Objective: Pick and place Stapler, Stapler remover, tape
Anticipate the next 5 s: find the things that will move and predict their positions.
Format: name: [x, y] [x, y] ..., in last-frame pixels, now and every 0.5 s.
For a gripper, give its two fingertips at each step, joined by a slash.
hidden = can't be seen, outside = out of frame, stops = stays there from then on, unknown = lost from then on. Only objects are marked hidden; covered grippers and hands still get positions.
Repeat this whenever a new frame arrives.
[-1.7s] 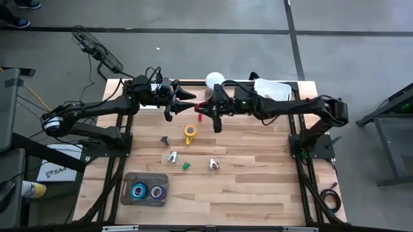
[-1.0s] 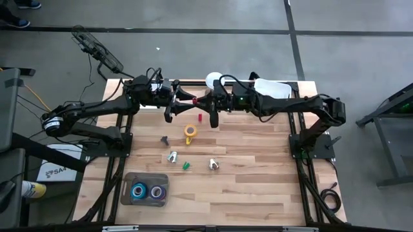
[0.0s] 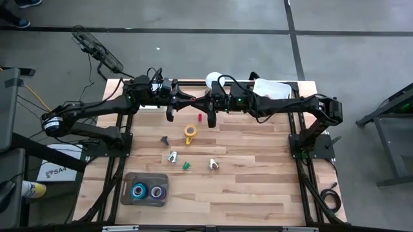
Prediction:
small red cap: [193, 100] [193, 100] hidden hidden hidden hidden [156, 104] [157, 104] [157, 104] hidden hidden
robot's left gripper: [196, 100]/[196, 102] [196, 100]/[196, 102] [196, 100]/[196, 102] [190, 92]/[191, 93] [162, 90]/[164, 90] [151, 95]/[152, 96] [148, 98]/[153, 98] [159, 95]/[166, 96] [177, 99]/[183, 100] [190, 108]/[197, 109] [193, 112]/[201, 113]
robot's right gripper: [192, 103]/[192, 101] [192, 103]/[192, 100] [192, 106]/[194, 97] [196, 107]/[199, 100] [198, 109]/[201, 102] [198, 107]/[202, 100] [201, 109]/[205, 103] [207, 109]/[212, 103] [227, 104]/[234, 99] [236, 102]/[243, 97] [240, 99]/[247, 94]

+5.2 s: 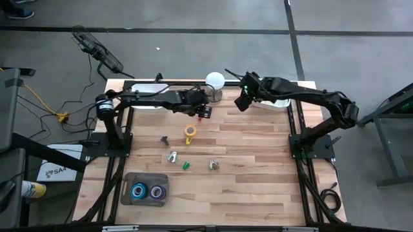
robot's left gripper: [195, 110]/[202, 112] [196, 114]/[203, 115] [195, 116]/[203, 118] [197, 118]/[203, 119] [198, 118]/[201, 119] [194, 116]/[197, 117] [172, 99]/[175, 100] [153, 90]/[156, 91] [152, 99]/[154, 99] [151, 101]/[155, 101] [150, 100]/[157, 101]
robot's right gripper: [244, 98]/[251, 92] [254, 87]/[262, 82] stops

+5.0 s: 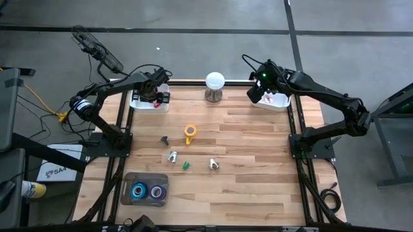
dark gray bolt: [165, 140] [165, 140] [165, 140] [165, 140] hidden hidden hidden hidden hidden hidden [219, 83]
robot's left gripper: [150, 100]/[157, 101] [145, 93]/[153, 97] [160, 96]/[165, 103] [176, 116]/[172, 124] [174, 134]/[168, 140] [172, 140]/[165, 146] [169, 140]/[163, 145] [166, 142]/[162, 145] [175, 137]/[172, 141] [204, 114]/[203, 119] [221, 76]/[222, 83]
robot's right gripper: [254, 88]/[261, 82] [254, 88]/[261, 83] [253, 89]/[260, 83] [252, 91]/[258, 85] [251, 92]/[257, 86] [251, 93]/[257, 86] [251, 93]/[257, 86] [251, 93]/[256, 87] [250, 94]/[255, 88] [240, 102]/[242, 95] [229, 102]/[229, 93]

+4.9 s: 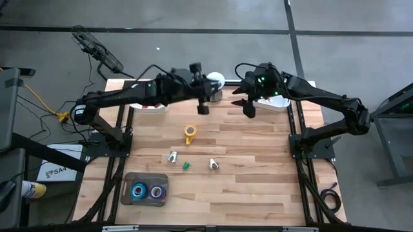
dark gray bolt: [217, 84] [224, 79] [225, 83] [226, 84] [226, 84] [226, 85] [223, 86] [223, 87] hidden hidden hidden
robot's left gripper: [218, 81]/[219, 88] [226, 74]/[228, 81] [226, 78]/[228, 86] [228, 78]/[229, 86] [228, 79]/[229, 86] [228, 79]/[229, 87] [228, 79]/[229, 87] [221, 66]/[226, 81] [196, 63]/[203, 76] [190, 73]/[196, 85] [184, 83]/[190, 94]
robot's right gripper: [232, 103]/[233, 95] [220, 92]/[220, 81] [224, 94]/[223, 83] [225, 93]/[224, 83] [224, 93]/[222, 85] [221, 93]/[221, 88] [221, 90]/[221, 88] [222, 91]/[223, 89] [249, 84]/[250, 82] [265, 89]/[267, 89] [268, 95]/[270, 94]

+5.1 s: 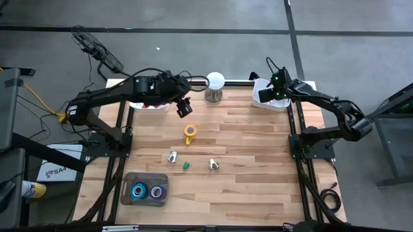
yellow tape roll: [190, 130] [190, 130] [190, 130] [190, 130] [187, 130] [177, 130] hidden hidden hidden hidden hidden
robot's left gripper: [183, 86]/[189, 97] [183, 101]/[189, 110] [182, 116]/[188, 122] [182, 125]/[188, 131] [184, 131]/[184, 131] [173, 126]/[174, 127] [163, 139]/[163, 140] [154, 161]/[155, 163] [142, 174]/[143, 175] [140, 179]/[141, 181] [142, 178]/[144, 182]

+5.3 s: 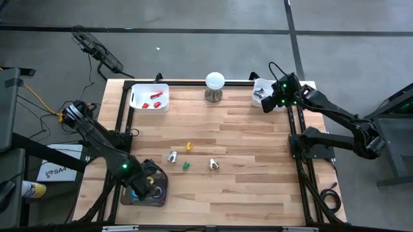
teal and silver staple remover: [172, 157] [172, 157] [172, 157] [172, 157] [172, 157] [172, 157] [172, 157] [172, 157] hidden hidden [228, 125]
robot's left gripper: [140, 177]/[144, 185] [157, 159]/[163, 166] [169, 146]/[180, 151] [167, 151]/[178, 157] [166, 153]/[177, 159] [164, 157]/[175, 162] [166, 156]/[175, 162] [168, 159]/[172, 162] [177, 157]/[179, 159] [212, 132]/[214, 136] [231, 122]/[232, 126]
robot's right gripper: [262, 102]/[267, 100] [261, 105]/[265, 103] [259, 108]/[263, 106] [258, 111]/[262, 108] [257, 112]/[261, 109] [257, 112]/[261, 109] [257, 112]/[261, 109] [257, 112]/[261, 109] [256, 115]/[259, 111] [249, 124]/[248, 120] [240, 125]/[237, 118]

